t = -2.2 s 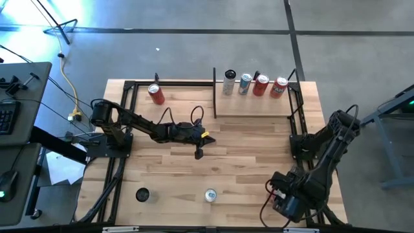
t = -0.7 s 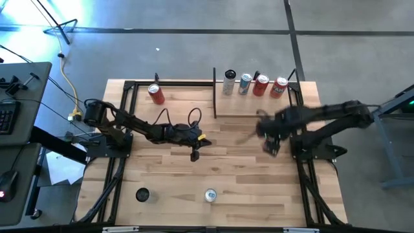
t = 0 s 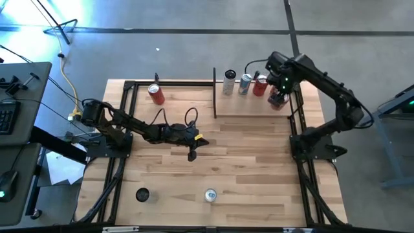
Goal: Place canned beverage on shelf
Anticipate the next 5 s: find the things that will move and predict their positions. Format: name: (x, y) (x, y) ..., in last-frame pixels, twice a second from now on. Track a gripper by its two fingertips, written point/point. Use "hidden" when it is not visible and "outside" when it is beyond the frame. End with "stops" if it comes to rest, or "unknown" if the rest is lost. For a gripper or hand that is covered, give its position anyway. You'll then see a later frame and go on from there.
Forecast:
robot's left gripper: (209, 143)/(209, 143) (209, 144)/(209, 144) (209, 144)/(209, 144) (209, 144)/(209, 144) (209, 142)/(209, 143) (210, 137)/(210, 137) (209, 134)/(209, 134) (206, 148)/(206, 148) (204, 160)/(203, 166) (179, 119)/(181, 125) (156, 94)/(163, 102)
robot's right gripper: (277, 102)/(283, 94) (278, 102)/(285, 95) (278, 103)/(286, 94) (278, 101)/(286, 92) (279, 91)/(288, 81) (266, 82)/(268, 78) (251, 112)/(251, 111) (244, 130)/(244, 130) (238, 145)/(238, 145) (234, 149)/(234, 149) (233, 150)/(233, 150)

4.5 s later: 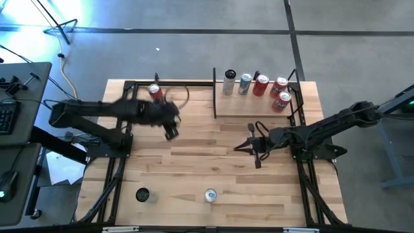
robot's left gripper: (176, 116)/(179, 123) (154, 93)/(162, 101) (147, 89)/(156, 95) (148, 86)/(157, 91) (150, 83)/(158, 87) (152, 84)/(155, 86) (152, 79)/(158, 83) (152, 78)/(159, 83) (152, 79)/(159, 83) (154, 77)/(163, 85) (152, 76)/(163, 83)

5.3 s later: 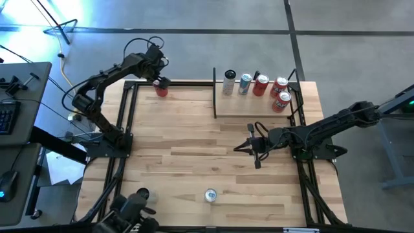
red soda can: (160, 87) (160, 88) (173, 103) (189, 122) (205, 133) (216, 137) (217, 141) stops
robot's left gripper: (153, 78)/(163, 85) (155, 83)/(163, 89) (159, 94)/(166, 101) (182, 113)/(187, 123) (198, 126)/(203, 136) (211, 128)/(215, 138) (213, 132)/(216, 142) (213, 131)/(216, 143) (214, 126)/(216, 142) (212, 126)/(214, 143) (204, 128)/(205, 145)
robot's right gripper: (234, 150)/(234, 150) (234, 150)/(234, 150) (234, 151)/(234, 151) (238, 156)/(238, 156) (239, 158)/(239, 158) (239, 158)/(239, 158) (240, 158)/(240, 158) (240, 158)/(240, 158) (241, 158)/(241, 158) (242, 149)/(242, 149) (229, 147)/(230, 136)

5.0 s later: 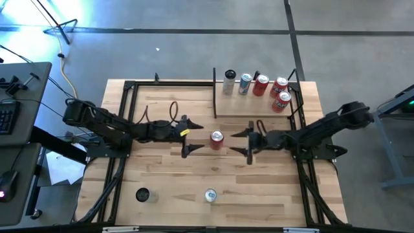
red soda can: (217, 140) (217, 140) (217, 140) (216, 140) (217, 140) (234, 130) (258, 110) (263, 100) stops
robot's right gripper: (229, 147)/(230, 136) (212, 143)/(213, 130) (211, 144)/(212, 131) (213, 141)/(214, 128) (212, 142)/(213, 131) (226, 133)/(226, 122) (256, 109)/(258, 98) (258, 98)/(261, 90) (257, 96)/(260, 89) (257, 96)/(262, 87) (259, 90)/(265, 80)

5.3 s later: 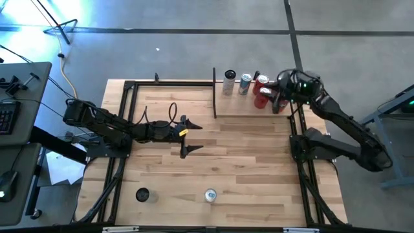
slim silver and blue can: (210, 195) (210, 195) (210, 195) (210, 195) (210, 195) (210, 195) (215, 183) (223, 161) (231, 140) (246, 110) (247, 99)
robot's right gripper: (260, 92)/(262, 87) (244, 143)/(243, 140) (231, 179)/(223, 166) (219, 198)/(209, 185) (215, 200)/(206, 188) (214, 202)/(205, 190) (214, 202)/(205, 192) (207, 190)/(201, 180) (221, 151)/(221, 140) (246, 108)/(248, 99) (242, 99)/(245, 91)

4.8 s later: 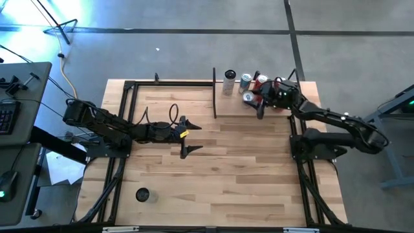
robot's left gripper: (202, 129)/(203, 146) (202, 129)/(203, 146) (202, 130)/(203, 146) (200, 127)/(203, 139) (197, 134)/(197, 135) (184, 150)/(184, 150) (162, 181)/(162, 181) (146, 201)/(146, 202) (144, 200)/(155, 210) (133, 196)/(146, 207) (138, 191)/(151, 202)
robot's right gripper: (244, 100)/(247, 92) (241, 96)/(244, 89) (242, 95)/(247, 86) (246, 94)/(249, 88) (243, 98)/(244, 97) (242, 102)/(242, 102) (239, 116)/(239, 116) (238, 122)/(238, 122) (237, 126)/(237, 126) stops

